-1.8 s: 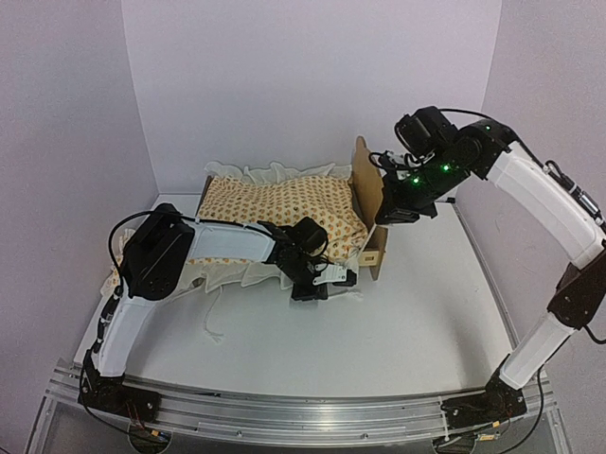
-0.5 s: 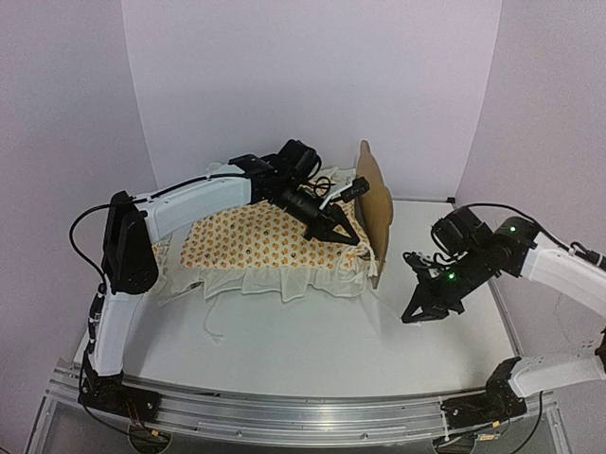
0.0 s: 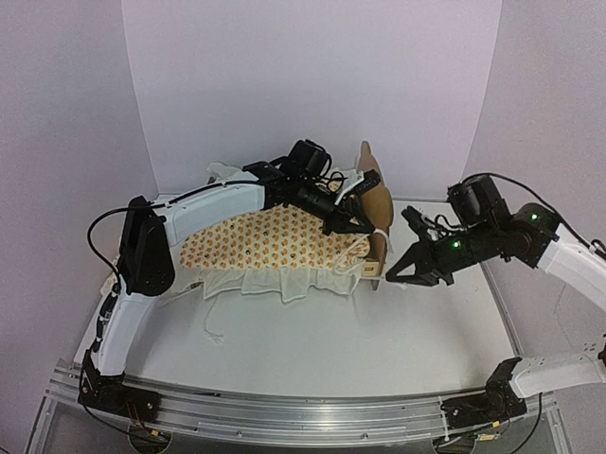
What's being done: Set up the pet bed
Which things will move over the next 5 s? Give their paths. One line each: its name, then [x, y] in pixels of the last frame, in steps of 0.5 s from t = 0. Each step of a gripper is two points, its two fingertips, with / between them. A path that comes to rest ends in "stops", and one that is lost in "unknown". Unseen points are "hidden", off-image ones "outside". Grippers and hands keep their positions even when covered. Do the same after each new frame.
wooden pet bed frame: [290, 231] [286, 258] [286, 260] [286, 260] [286, 260] [286, 260] [286, 260] [286, 260] [285, 257] [283, 248] [281, 238]
large ruffled patterned mattress with ties: [270, 234] [262, 259] [262, 261] [262, 261] [262, 261] [262, 261] [262, 261] [262, 261] [262, 259] [263, 250] [263, 241]
robot's left gripper: [372, 229]/[372, 230] [369, 230]/[369, 231] [349, 228]/[349, 229] [339, 289]/[339, 290] [347, 279]/[341, 301] [313, 241]/[317, 263] [325, 244]/[326, 251] [323, 259]/[323, 260] [315, 290]/[314, 290] [338, 309]/[337, 310] [308, 340]/[307, 341]
robot's right gripper: [387, 278]/[387, 279] [373, 251]/[373, 251] [368, 243]/[368, 243] [346, 226]/[346, 226] [336, 234]/[336, 235] [314, 240]/[314, 240] [312, 238]/[312, 238] [359, 192]/[396, 205] [379, 231]/[385, 231] [380, 208]/[383, 208] [350, 197]/[374, 199]

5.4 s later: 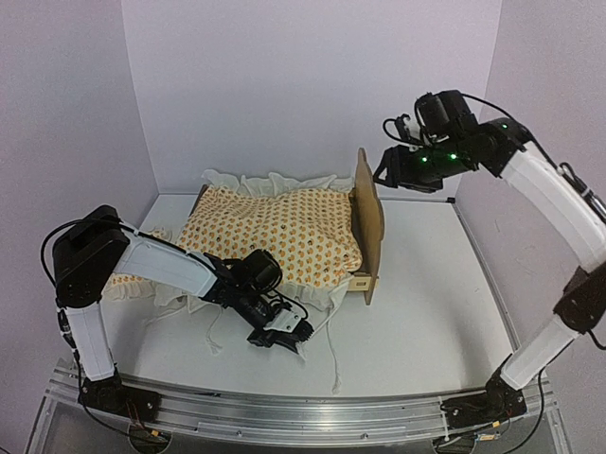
robot's left gripper: [301, 350]/[301, 351] [298, 344]/[285, 361] [304, 298]/[297, 316] [310, 284]/[308, 300] [335, 279]/[338, 289] [345, 280]/[350, 289] [343, 276]/[348, 284] [351, 280]/[352, 281] [347, 283]/[347, 283] stops
robot's right gripper: [372, 181]/[396, 185] [344, 331]/[367, 328] [327, 371]/[345, 368] [340, 373]/[340, 373] [349, 324]/[349, 324] [356, 320]/[357, 320] [361, 300]/[362, 300] [360, 292]/[361, 292] [359, 283]/[359, 283] [347, 281]/[347, 281] [335, 287]/[335, 287]

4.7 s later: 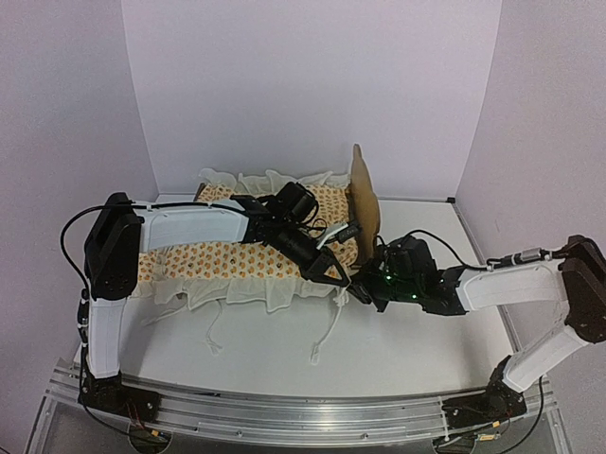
wooden pet bed frame: [278, 232] [270, 231] [261, 228] [253, 226] stops
large ruffled patterned mattress with ties: [260, 236] [253, 235] [244, 231] [237, 228] stops
robot's left gripper: [347, 284]/[347, 284] [344, 282]/[344, 282] [329, 288]/[331, 292] [291, 278]/[290, 285] [298, 284]/[294, 294] [303, 287]/[299, 294] [303, 287]/[296, 297] [297, 300]/[291, 308] [300, 286]/[294, 294] [302, 283]/[297, 290] [300, 278]/[296, 285]
robot's right gripper: [341, 284]/[341, 284] [333, 288]/[333, 288] [318, 290]/[318, 290] [307, 286]/[307, 287] [303, 285]/[303, 285] [303, 284]/[303, 284] [303, 286]/[303, 286] [301, 283]/[301, 283] [300, 281]/[300, 281] [299, 276]/[299, 276] [298, 277]/[299, 277]

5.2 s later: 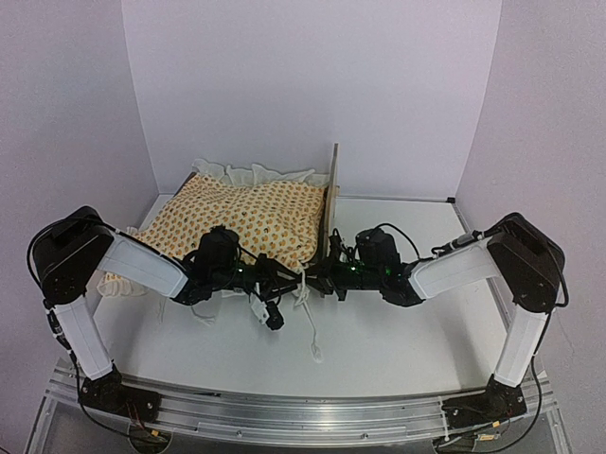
robot's left gripper: [300, 278]/[296, 285] [301, 285]/[296, 291] [302, 287]/[298, 292] [304, 284]/[299, 291] [302, 283]/[302, 284] [294, 279]/[293, 279] [286, 287]/[286, 287] [283, 288]/[282, 289] [272, 297]/[272, 298] [233, 341]/[232, 341] [227, 344]/[227, 345]
robot's right gripper: [298, 277]/[299, 277] [300, 283]/[300, 284] [298, 277]/[298, 277] [297, 275]/[297, 275] [297, 274]/[297, 274] [296, 286]/[316, 297] [310, 350]/[337, 343] [320, 344]/[320, 344] [334, 261]/[335, 261] [355, 241]/[355, 241] [360, 224]/[360, 224]

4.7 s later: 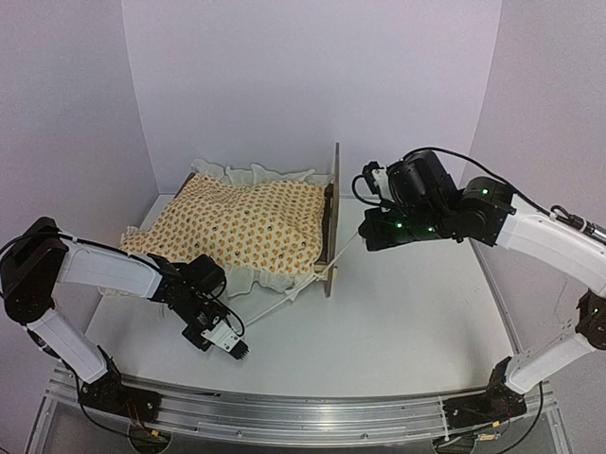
wooden pet bed frame: [252, 227] [256, 230] [259, 232] [259, 233] [259, 233] [262, 233] [294, 241] [320, 247] stops
large ruffled patterned mattress with ties: [236, 228] [239, 231] [243, 233] [243, 234] [243, 234] [245, 234] [272, 246] [296, 254] [300, 255] stops
robot's left gripper: [227, 345]/[227, 346] [226, 346]/[225, 347] [229, 345]/[229, 345] [268, 338]/[243, 362] [229, 163]/[238, 182] [165, 182]/[185, 187] [207, 207]/[224, 215] [225, 190]/[245, 203] [240, 195]/[261, 210] [249, 205]/[259, 212] [258, 206]/[259, 206]
robot's right gripper: [361, 230]/[361, 230] [373, 226]/[373, 226] [380, 228]/[380, 228] [379, 320]/[409, 324] [330, 147]/[364, 157] [343, 196]/[351, 196] [372, 200]/[375, 200] [411, 184]/[443, 183] [334, 140]/[369, 142] [325, 214]/[351, 216] [338, 207]/[338, 207]

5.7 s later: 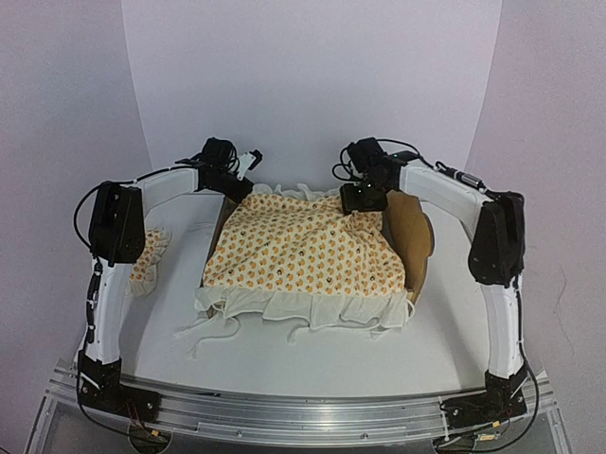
small ruffled patterned pillow: [134, 261] [134, 261] [134, 261] [134, 261] [134, 261] [134, 261] [134, 261] [134, 261] [134, 262] [138, 256] [144, 245]
robot's left gripper: [249, 191]/[250, 192] [244, 192]/[256, 200] [253, 208]/[268, 219] [247, 210]/[247, 210] [239, 196]/[249, 204] [239, 170]/[246, 177] [236, 266]/[240, 273] [238, 240]/[246, 252] [140, 193]/[166, 201] [137, 252]/[141, 253] [187, 198]/[187, 199]
robot's right gripper: [344, 208]/[365, 206] [368, 223]/[389, 221] [369, 262]/[386, 257] [386, 246]/[387, 246] [382, 243]/[394, 240] [355, 181]/[359, 180] [366, 213]/[366, 213] [367, 201]/[372, 200] [332, 136]/[357, 133] [299, 159]/[324, 151] [283, 156]/[307, 151]

